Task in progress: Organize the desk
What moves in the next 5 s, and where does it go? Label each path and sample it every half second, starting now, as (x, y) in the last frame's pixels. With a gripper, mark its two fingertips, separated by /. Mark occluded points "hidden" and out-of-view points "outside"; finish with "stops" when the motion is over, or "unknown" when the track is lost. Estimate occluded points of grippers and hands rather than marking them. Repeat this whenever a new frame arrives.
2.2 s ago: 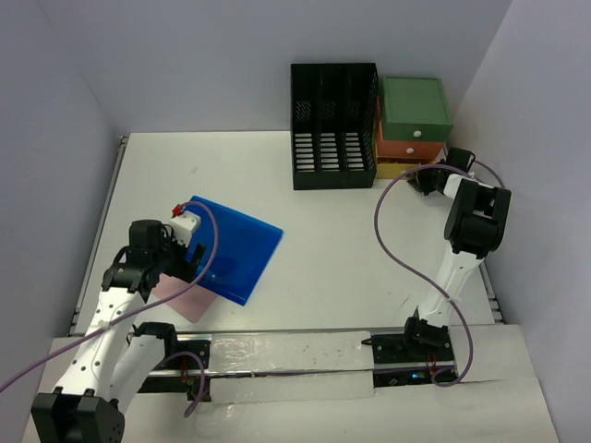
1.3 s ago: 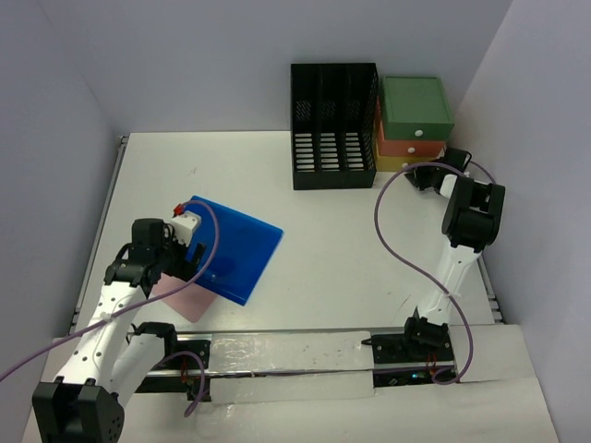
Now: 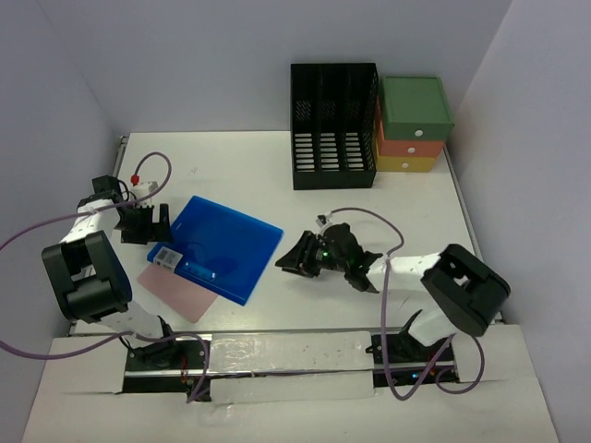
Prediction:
blue folder: (218, 248) (218, 248) (217, 248) (215, 247) (213, 245) (208, 244) (208, 244) (208, 244) (208, 244) (210, 234) (212, 223)
robot's left gripper: (148, 242)/(173, 241) (150, 246)/(175, 244) (150, 245)/(175, 244) (150, 246)/(175, 245) (150, 245)/(175, 245) (149, 246)/(174, 246) (149, 245)/(174, 245) (149, 245)/(174, 245) (149, 246)/(174, 246) (149, 247)/(174, 247) (185, 219)/(206, 245)
robot's right gripper: (277, 262)/(282, 266) (254, 285)/(259, 289) (244, 293)/(249, 298) (240, 289)/(244, 293) (240, 286)/(243, 289) (235, 284)/(238, 287) (240, 283)/(244, 287) (238, 282)/(242, 285) (236, 281)/(240, 284) (231, 280)/(231, 280) (233, 257)/(233, 257)

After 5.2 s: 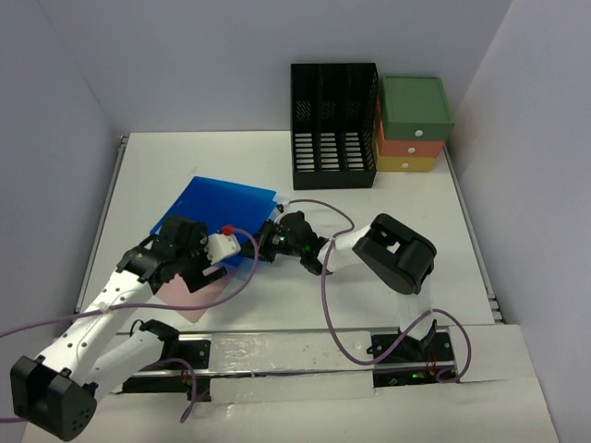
blue folder: (213, 219) (216, 214) (223, 209) (236, 197) (238, 190) (222, 198) (222, 198) (222, 198) (220, 197) (217, 194) (216, 191)
robot's left gripper: (193, 247)/(207, 277) (193, 238)/(204, 267) (206, 244)/(207, 245) (217, 228)/(217, 228) (226, 226)/(226, 226) (213, 231)/(226, 253) (204, 220)/(218, 240) (205, 224)/(219, 244) (206, 224)/(219, 243) (206, 223)/(220, 242) (199, 221)/(212, 243)
robot's right gripper: (235, 251)/(235, 251) (233, 247)/(233, 247) (238, 243)/(238, 243) (242, 220)/(249, 224) (254, 207)/(257, 209) (252, 219)/(255, 222) (251, 231)/(258, 238) (244, 234)/(250, 239) (240, 231)/(245, 237) (239, 232)/(240, 233) (237, 229)/(237, 229)

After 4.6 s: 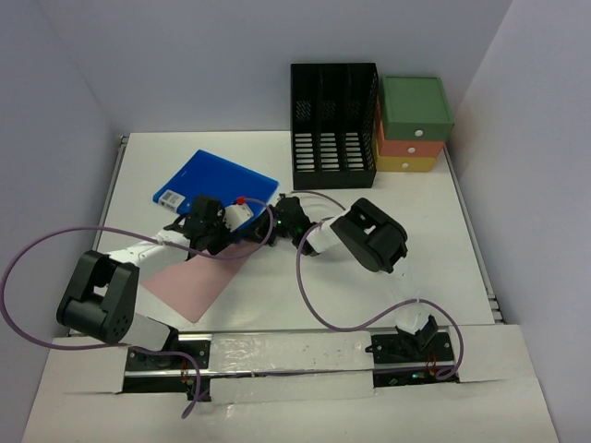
blue folder: (216, 193) (215, 190) (216, 189) (221, 187) (227, 183) (223, 175) (220, 163) (218, 147) (222, 139) (222, 138) (216, 138)
robot's left gripper: (206, 222)/(220, 242) (199, 218)/(211, 240) (207, 209)/(217, 231) (216, 210)/(224, 227) (222, 216)/(222, 216) (221, 203)/(221, 203) (214, 187)/(214, 187) (203, 169)/(203, 169) (205, 164)/(205, 164) (206, 164)/(206, 164) (202, 160)/(202, 160)
robot's right gripper: (239, 233)/(239, 233) (238, 229)/(238, 229) (237, 226)/(237, 226) (241, 222)/(241, 222) (242, 214)/(242, 214) (254, 195)/(262, 203) (261, 199)/(281, 205) (214, 188)/(245, 179) (191, 201)/(222, 189) (196, 187)/(227, 179) (190, 183)/(220, 176)

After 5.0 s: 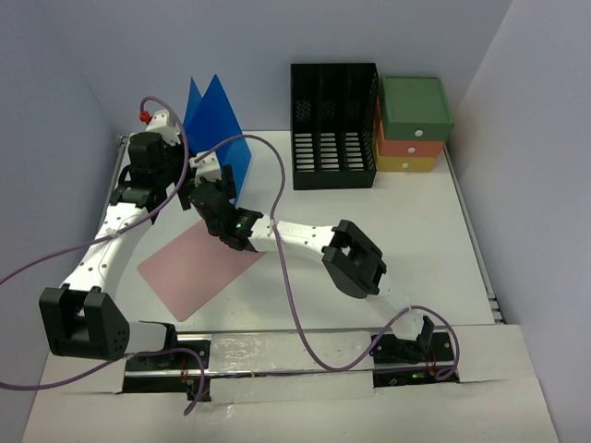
blue folder: (216, 138) (223, 123) (226, 123) (224, 135) (216, 135) (241, 120) (331, 75) (360, 70) (349, 85) (344, 93) (336, 98)
robot's left gripper: (203, 160)/(203, 160) (213, 161)/(213, 161) (212, 161)/(212, 161) (216, 165)/(216, 165) (196, 165)/(223, 163) (143, 131)/(181, 134) (134, 180)/(171, 182) (118, 194)/(154, 193) (117, 195)/(153, 193) (122, 196)/(156, 195) (126, 197)/(159, 196)
robot's right gripper: (190, 184)/(220, 176) (234, 178)/(263, 174) (231, 172)/(260, 166) (234, 166)/(244, 163) (235, 167)/(237, 166) (251, 149)/(254, 148) (333, 96)/(336, 95) (352, 98)/(354, 98) (342, 116)/(344, 117) (337, 119)/(340, 119) (329, 127)/(339, 127)

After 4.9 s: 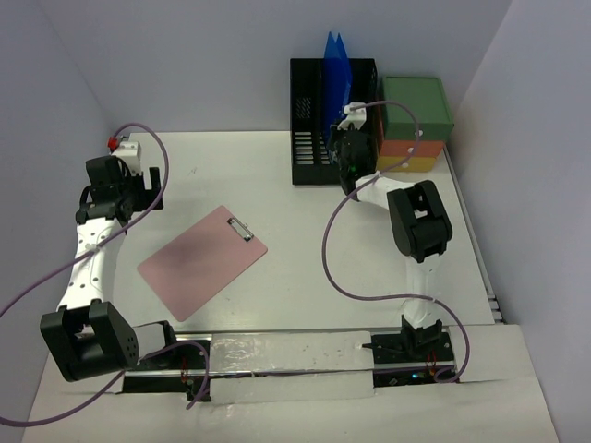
blue folder: (336, 97) (336, 106) (335, 110) stops
pink clipboard: (202, 262) (202, 262) (202, 262) (202, 262) (202, 262) (202, 262) (202, 265) (203, 273) (212, 256) (218, 240) (216, 241)
robot's left gripper: (125, 197)/(159, 196) (126, 196)/(160, 196) (132, 230)/(165, 231) (133, 238)/(166, 240) (134, 238)/(168, 240) (135, 238)/(168, 240) (135, 238)/(168, 240) (153, 232)/(182, 241) (217, 239)/(233, 268) (229, 246)/(241, 275) (231, 243)/(241, 267)
robot's right gripper: (333, 125)/(336, 126) (332, 123)/(357, 124) (264, 164)/(285, 158) (242, 236)/(249, 231) (230, 230)/(235, 226) (232, 232)/(238, 228) (237, 233)/(237, 233) (243, 245)/(243, 245) (253, 224)/(253, 224) stops

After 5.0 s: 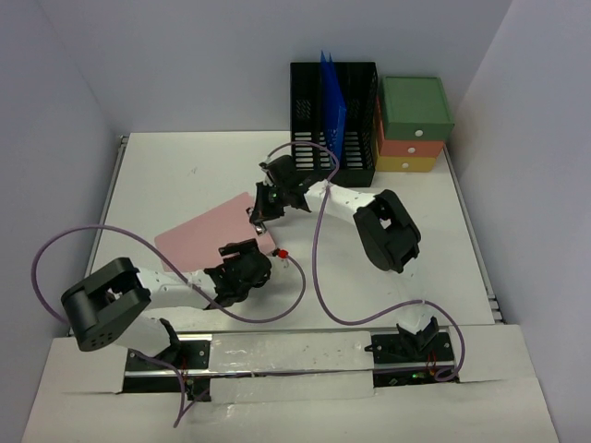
pink clipboard: (216, 241) (217, 243) (211, 196) (188, 181) (194, 185) (203, 183) (213, 181) (235, 175) (256, 169) (262, 165) (286, 138)
robot's left gripper: (232, 244)/(240, 265) (233, 249)/(233, 249) (209, 193)/(209, 193) (183, 167)/(183, 167) (188, 171)/(188, 171) (195, 173)/(195, 173) (200, 176)/(200, 176) (192, 188)/(217, 180) (171, 150)/(202, 149) (169, 157)/(202, 156) (165, 162)/(199, 162)
robot's right gripper: (251, 221)/(251, 221) (254, 221)/(256, 221) (265, 151)/(280, 151) (207, 207)/(229, 198) (173, 202)/(199, 190) (197, 212)/(220, 201) (221, 203)/(222, 203) (226, 212)/(226, 212) (266, 203)/(266, 203) (274, 203)/(274, 203) (295, 182)/(295, 182)

